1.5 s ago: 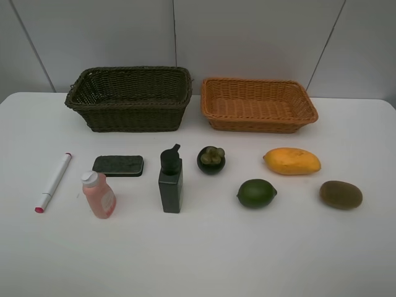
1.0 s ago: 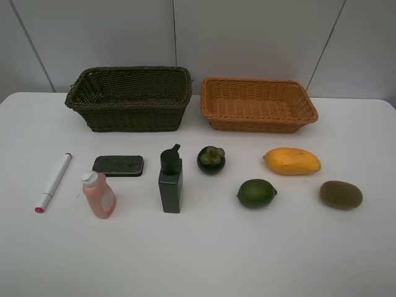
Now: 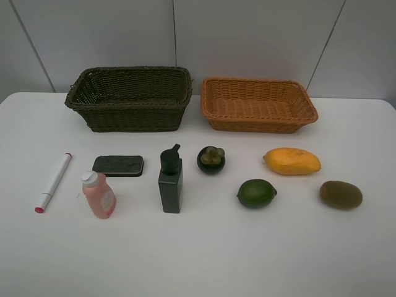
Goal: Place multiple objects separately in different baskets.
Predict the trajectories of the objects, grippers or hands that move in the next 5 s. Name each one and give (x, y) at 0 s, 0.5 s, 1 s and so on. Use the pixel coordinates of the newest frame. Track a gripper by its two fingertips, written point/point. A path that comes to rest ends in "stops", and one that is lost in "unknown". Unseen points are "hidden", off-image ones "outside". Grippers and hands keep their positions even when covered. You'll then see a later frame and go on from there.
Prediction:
brown kiwi: (341, 195) (341, 195) (341, 195) (341, 195) (341, 195) (341, 195) (341, 195) (342, 192) (342, 189) (343, 169) (333, 119)
black robot gripper: outside outside outside (367, 191)/(375, 147) (350, 201)/(356, 162) (336, 209)/(341, 175) (334, 210)/(339, 178) (333, 205)/(338, 182) (332, 202)/(338, 179) (332, 183)/(339, 158) (319, 132)/(331, 110)

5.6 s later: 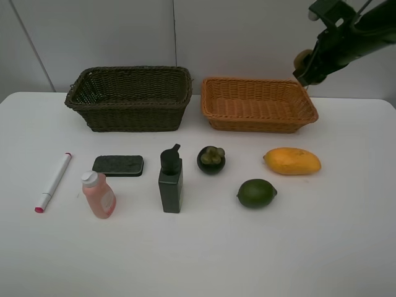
brown kiwi: (309, 64) (283, 77) (278, 89) (270, 97) (267, 101) stops
black robot gripper: (296, 75)/(311, 58) (269, 82)/(286, 71) (264, 93)/(282, 83) (262, 94)/(280, 82) (261, 92)/(280, 80) (264, 85)/(283, 75) (278, 100)/(293, 86) (305, 146)/(311, 117) (298, 172)/(300, 140) (291, 182)/(293, 148) (290, 176)/(292, 150)

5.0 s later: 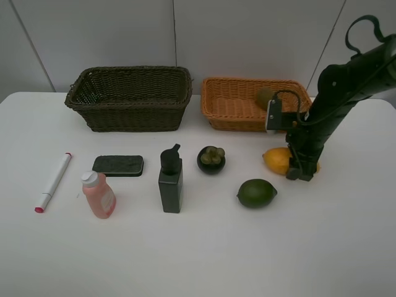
yellow mango: (291, 161) (291, 161) (293, 156) (299, 138) (298, 112) (285, 84) (272, 77) (264, 82) (261, 94) (249, 108) (247, 111)
black robot gripper: (290, 176)/(292, 150) (290, 176)/(292, 150) (291, 172)/(294, 145) (299, 155)/(302, 127) (297, 129)/(303, 101) (282, 101)/(291, 75) (269, 93)/(279, 69) (259, 94)/(271, 73) (257, 94)/(272, 75) (259, 91)/(276, 71) (267, 86)/(284, 65)

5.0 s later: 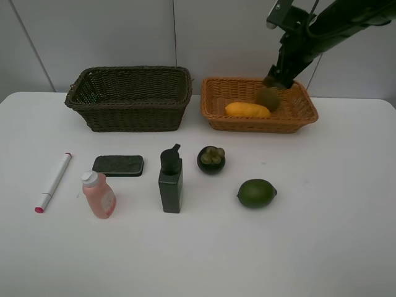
green lime: (257, 193) (257, 193) (257, 193) (257, 193) (257, 194) (258, 198) (259, 201) (258, 198) (258, 191) (261, 157) (264, 123)
black robot gripper: (265, 83)/(282, 63) (281, 121)/(291, 85) (274, 168)/(270, 124) (269, 206)/(260, 161) (261, 221)/(254, 179) (255, 221)/(250, 183) (253, 219)/(250, 183) (254, 214)/(251, 184) (255, 204)/(253, 179) (257, 169)/(259, 145) (259, 134)/(264, 111)

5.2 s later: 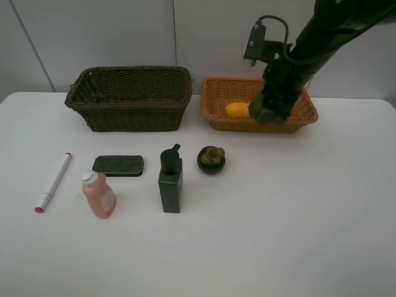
green lime: (265, 110) (274, 99) (283, 89) (288, 96) (290, 110) stops
black robot gripper: (260, 120)/(266, 98) (268, 109)/(277, 90) (276, 99)/(288, 81) (276, 93)/(292, 76) (271, 92)/(291, 74) (271, 91)/(291, 73) (271, 90)/(291, 72) (271, 90)/(291, 72) (264, 92)/(284, 77) (238, 121)/(256, 102) (221, 143)/(233, 119)

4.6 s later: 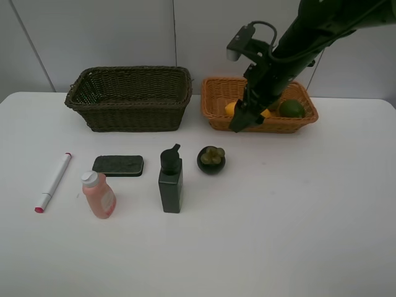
dark mangosteen: (211, 160) (211, 160) (211, 160) (211, 160) (211, 160) (211, 160) (211, 162) (211, 163) (214, 163) (216, 146) (228, 105)
black robot gripper: (232, 127)/(249, 108) (218, 147)/(230, 122) (210, 164)/(219, 138) (208, 175)/(214, 147) (208, 176)/(213, 148) (207, 178)/(212, 149) (208, 177)/(212, 151) (208, 177)/(212, 154) (211, 176)/(215, 153) (215, 160)/(218, 134) (224, 120)/(231, 96)

